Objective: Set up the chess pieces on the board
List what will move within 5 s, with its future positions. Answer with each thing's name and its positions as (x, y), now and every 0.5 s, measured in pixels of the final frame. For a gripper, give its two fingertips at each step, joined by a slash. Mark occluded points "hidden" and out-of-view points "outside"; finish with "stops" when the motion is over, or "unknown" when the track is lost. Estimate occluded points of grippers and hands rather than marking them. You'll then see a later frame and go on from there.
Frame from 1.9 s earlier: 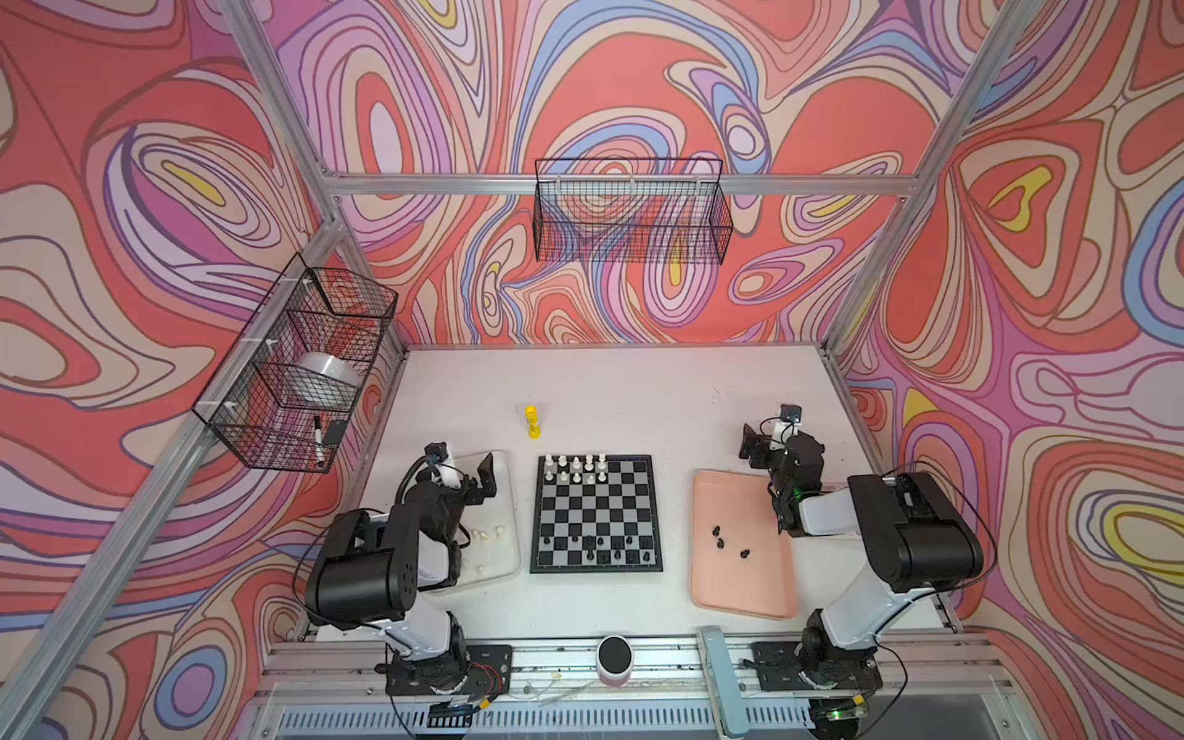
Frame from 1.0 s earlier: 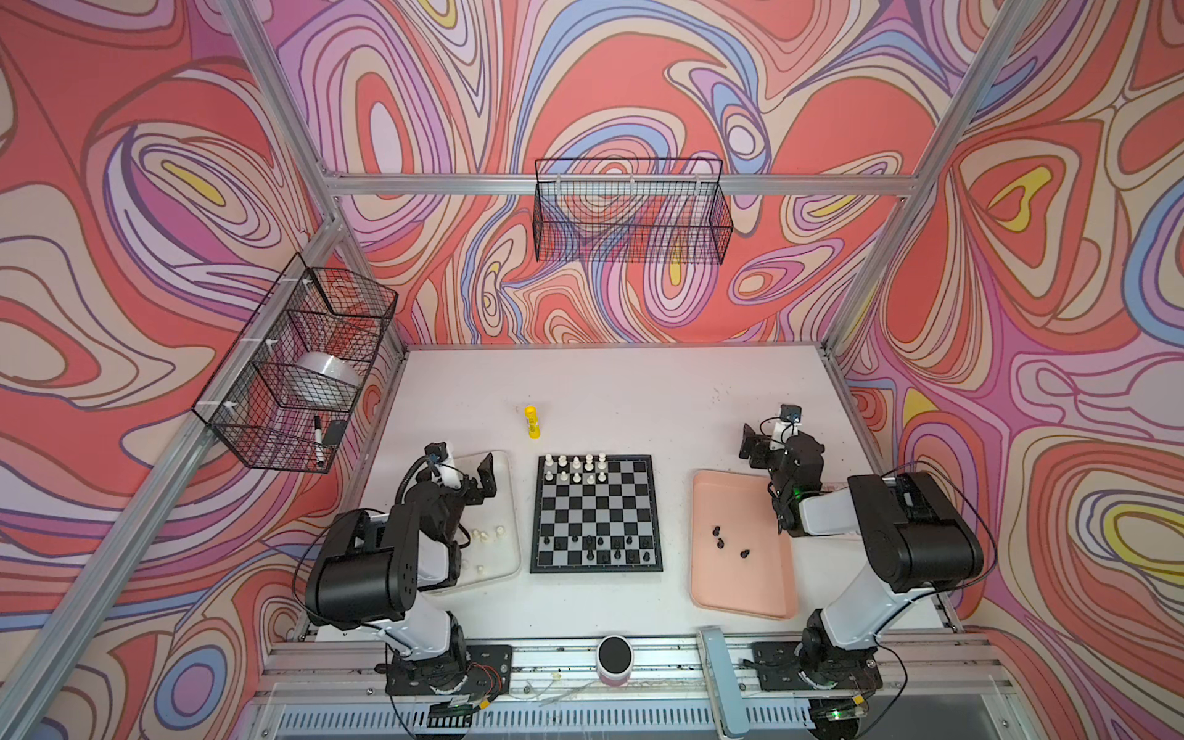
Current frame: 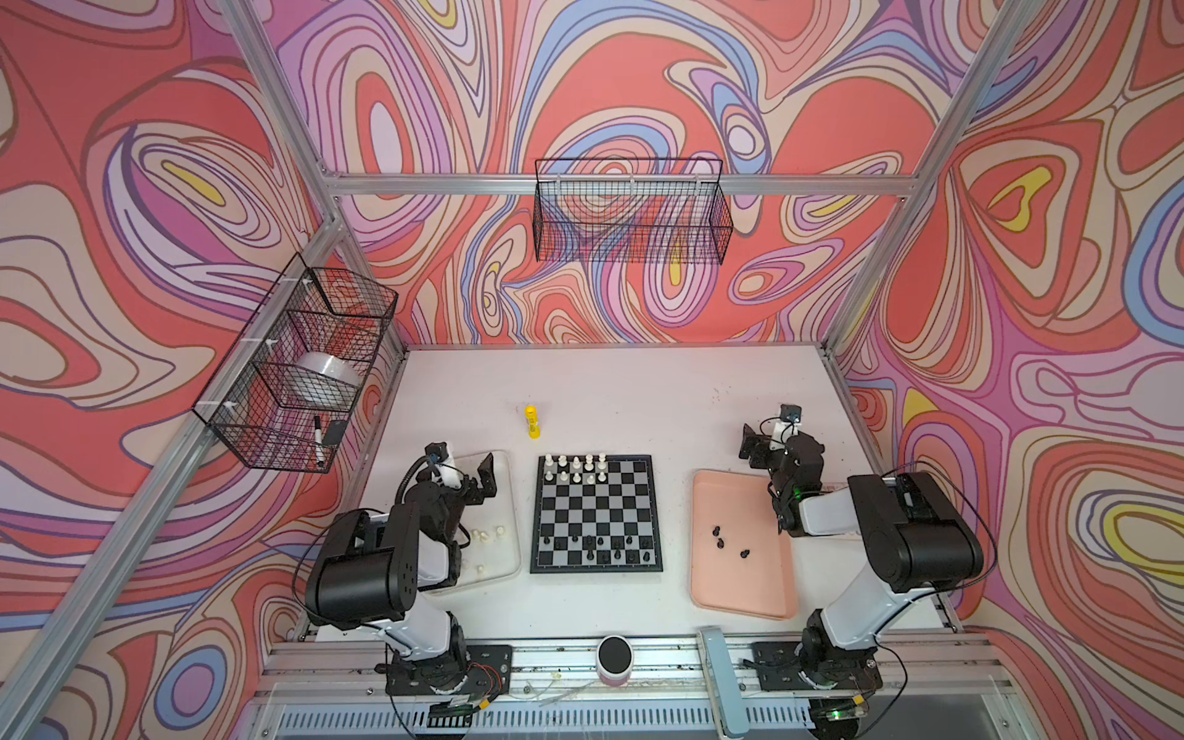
robot's left gripper: (448, 458)/(490, 456) (453, 456)/(495, 456) (448, 432)/(491, 433) (459, 413)/(500, 426) (483, 460)/(508, 489) (492, 501)/(501, 523) (497, 521)/(501, 537) stops
robot's right gripper: (745, 426)/(785, 429) (745, 427)/(786, 430) (758, 405)/(801, 409) (767, 409)/(808, 422) (725, 450)/(759, 455) (713, 458)/(743, 463) stops

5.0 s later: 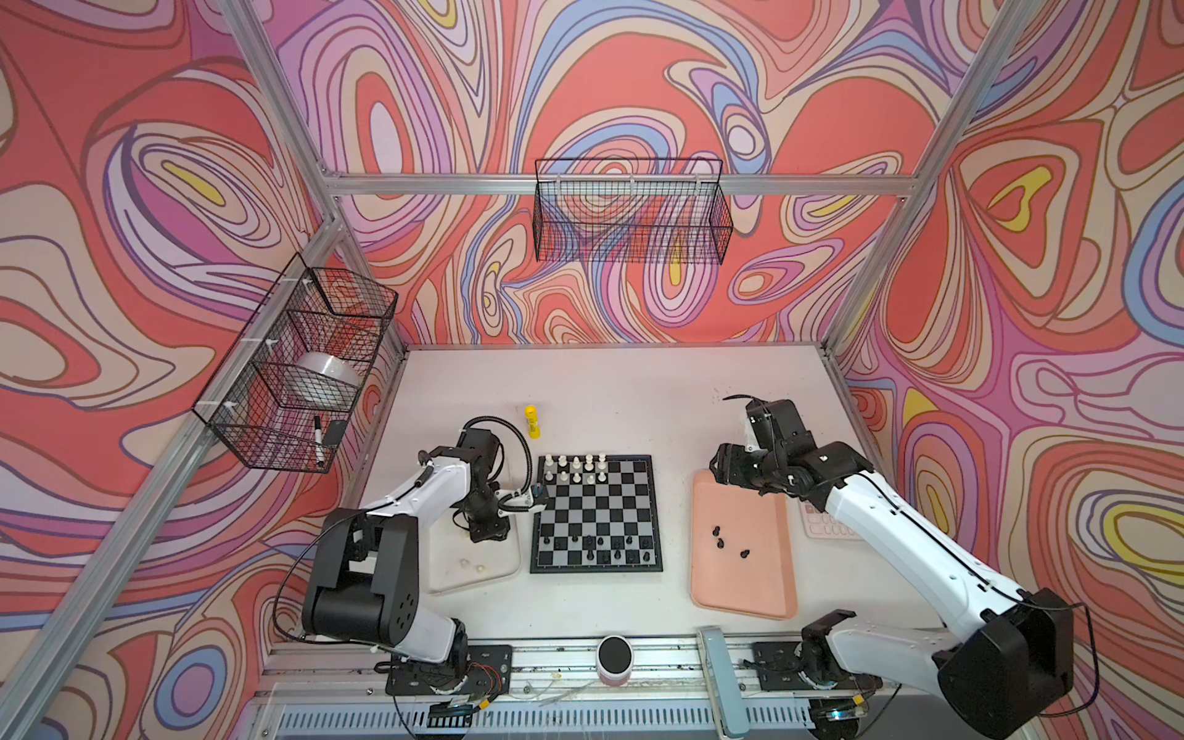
robot's left gripper: (501, 525)/(503, 538) (503, 528)/(504, 536) (502, 528)/(503, 532) (500, 522)/(501, 525) (507, 485)/(508, 488) (572, 444)/(573, 448) (631, 446)/(631, 449) (644, 458)/(645, 462) stops
robot's right gripper: (711, 465)/(740, 471) (711, 465)/(740, 470) (710, 466)/(739, 471) (709, 466)/(738, 471) (707, 465)/(735, 469) (707, 471)/(736, 476) (720, 485)/(750, 490) (725, 491)/(755, 496) stops

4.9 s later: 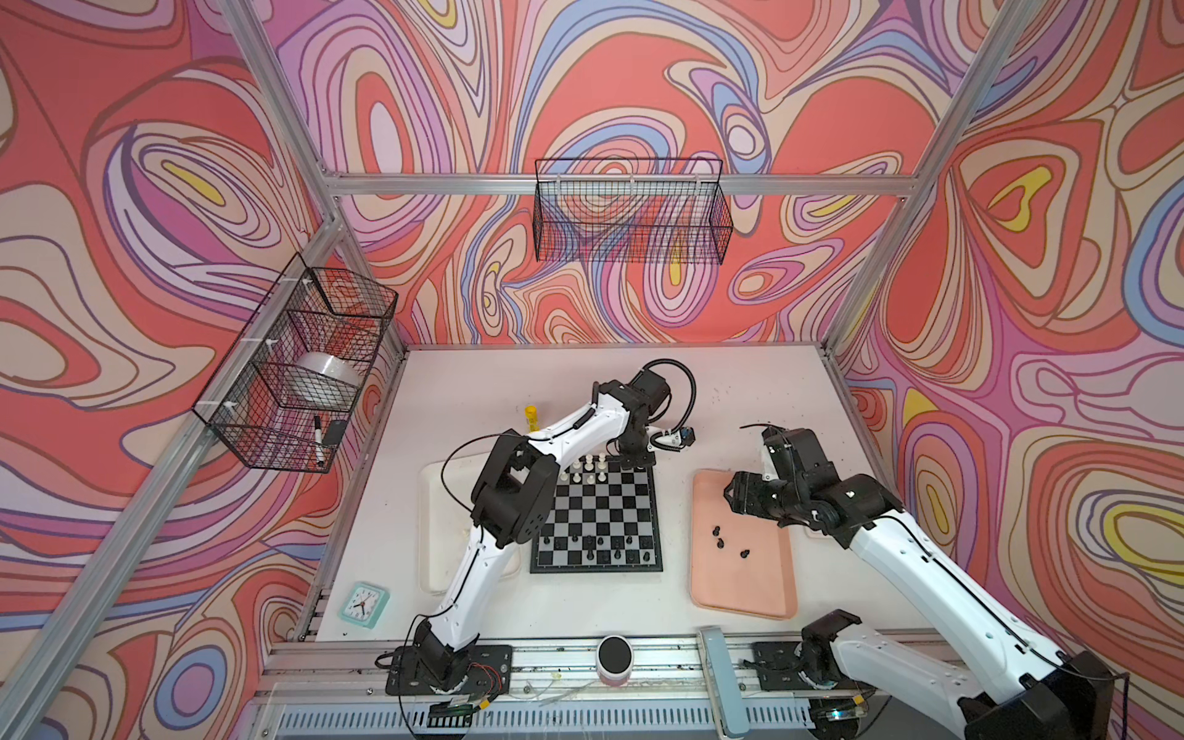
robot's left gripper: (644, 462)/(645, 465) (644, 459)/(645, 468) (643, 456)/(645, 472) (644, 446)/(647, 466) (582, 415)/(589, 436) (500, 516)/(504, 534) (493, 522)/(495, 541) (487, 519)/(488, 538) (486, 526)/(486, 544) stops
robot's right gripper: (725, 493)/(756, 499) (725, 493)/(756, 499) (725, 493)/(756, 499) (726, 492)/(757, 498) (723, 489)/(753, 493) (705, 486)/(729, 488) (673, 496)/(695, 495) stops

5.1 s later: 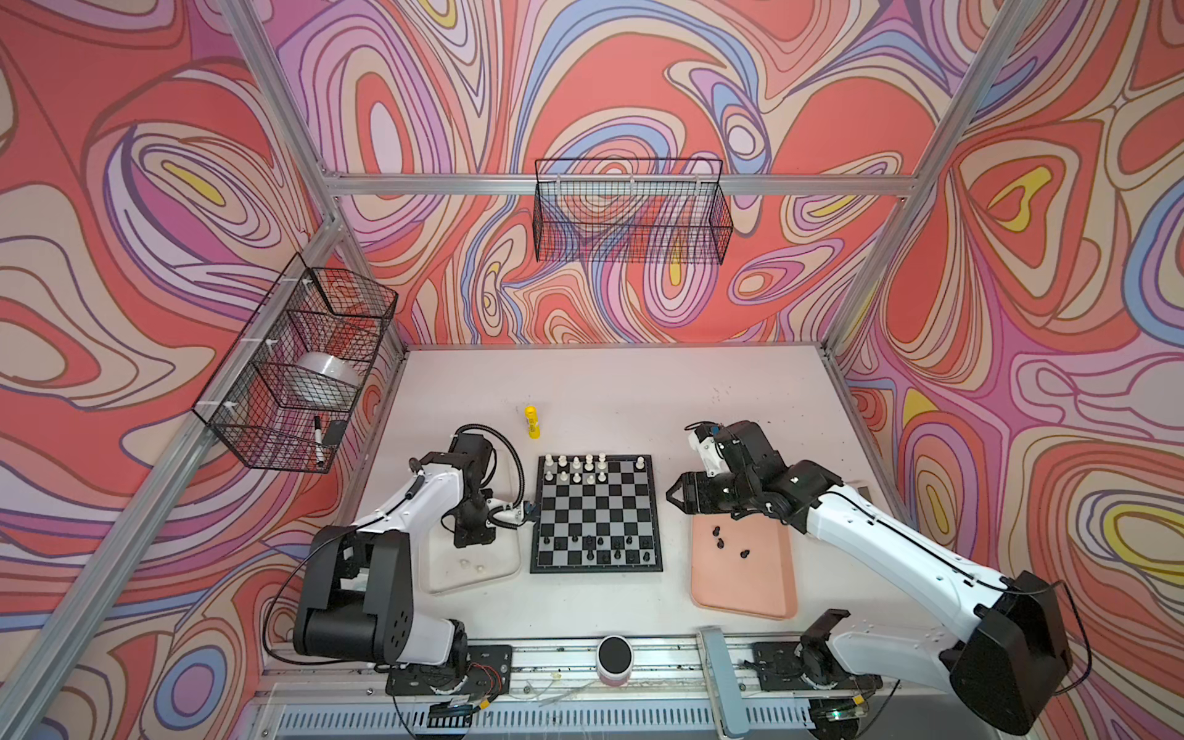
robot's left gripper: (486, 534)/(486, 542) (486, 536)/(486, 538) (493, 508)/(493, 510) (542, 472)/(542, 473) (613, 450)/(613, 452) (631, 455)/(631, 457) (631, 456)/(631, 458) (630, 460)/(630, 461) stops
robot's right gripper: (667, 496)/(690, 496) (668, 497)/(691, 497) (668, 497)/(691, 497) (670, 499)/(693, 499) (678, 504)/(702, 503) (688, 511)/(712, 510) stops

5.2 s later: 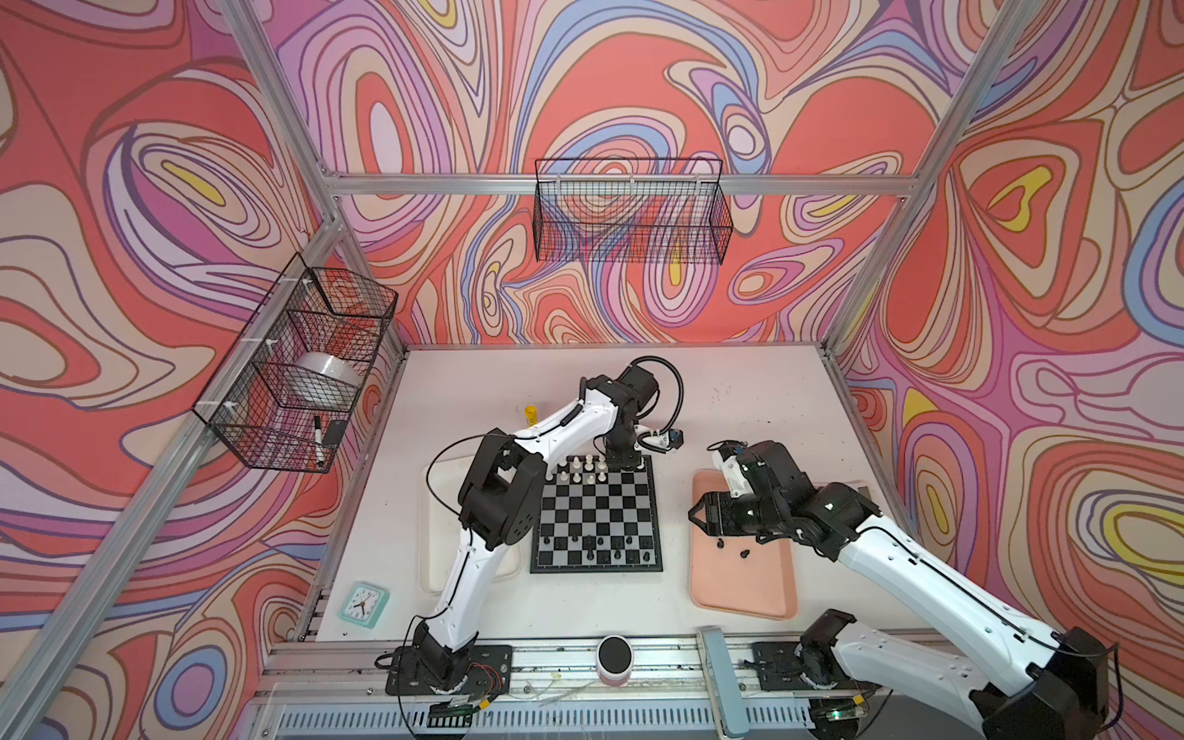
robot's left gripper: (631, 453)/(631, 469) (627, 448)/(628, 466) (538, 435)/(545, 453) (481, 495)/(492, 511) (466, 503)/(476, 516) (453, 528)/(461, 541) stops
robot's right gripper: (690, 516)/(714, 515) (686, 510)/(709, 509) (678, 507)/(698, 505) (662, 494)/(682, 492) (658, 493)/(676, 490) (653, 495)/(671, 493) stops

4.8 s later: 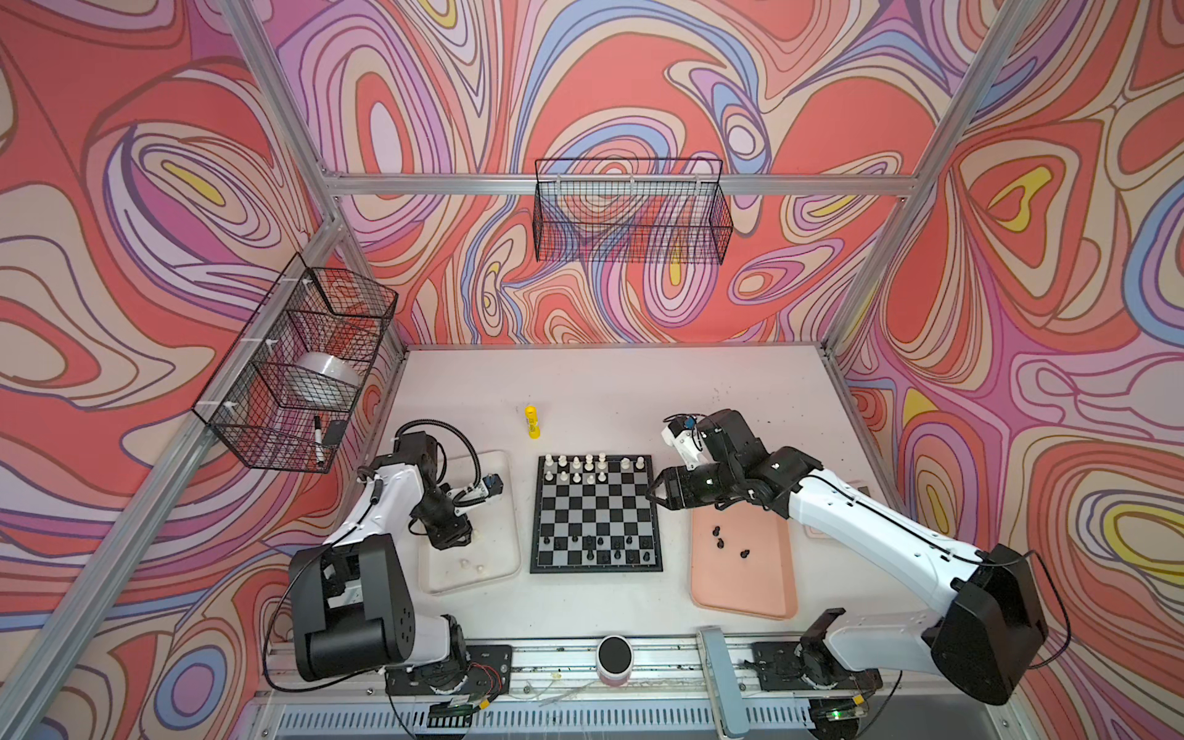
robot's left gripper: (459, 524)/(467, 542) (464, 526)/(471, 541) (464, 527)/(469, 538) (464, 533)/(468, 543) (464, 533)/(468, 540) (464, 534)/(465, 538) (460, 525)/(461, 528) (479, 482)/(480, 486) (571, 443)/(572, 447) (613, 446)/(613, 450) (618, 453)/(619, 456)
robot's right gripper: (646, 495)/(664, 493) (646, 495)/(664, 493) (647, 496)/(665, 494) (647, 498)/(666, 496) (647, 498)/(666, 496) (647, 498)/(666, 496) (647, 498)/(665, 496) (646, 498)/(664, 496) (652, 504)/(670, 502) (667, 511)/(686, 508) (669, 513)/(688, 510)

